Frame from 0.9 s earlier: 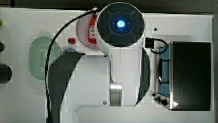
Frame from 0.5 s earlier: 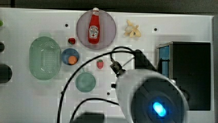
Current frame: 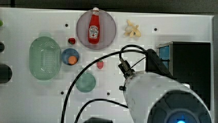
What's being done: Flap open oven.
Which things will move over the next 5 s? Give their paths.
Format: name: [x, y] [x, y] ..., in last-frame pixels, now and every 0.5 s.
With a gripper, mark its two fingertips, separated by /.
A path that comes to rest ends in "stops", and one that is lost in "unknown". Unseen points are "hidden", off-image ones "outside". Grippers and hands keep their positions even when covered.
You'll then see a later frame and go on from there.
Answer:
blue oven door with black handle: [164, 71] [164, 71] [164, 71] [164, 71] [164, 71] [164, 71] [164, 71] [158, 71] [153, 71] [147, 70] [145, 70]
gripper: [137, 88]/[125, 71] [128, 82]/[124, 75] [145, 79]/[139, 75] [174, 78]/[167, 76] [172, 79]/[166, 78] [168, 76]/[163, 76] [169, 75]/[163, 75] [164, 73]/[159, 73] [151, 71]/[145, 71] [137, 70]/[133, 71] [132, 73]/[128, 73]

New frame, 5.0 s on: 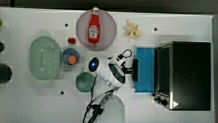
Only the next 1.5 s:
gripper: [132, 73]/[128, 73] [126, 68]/[122, 67] [120, 59]/[116, 55] [125, 65]/[119, 59]

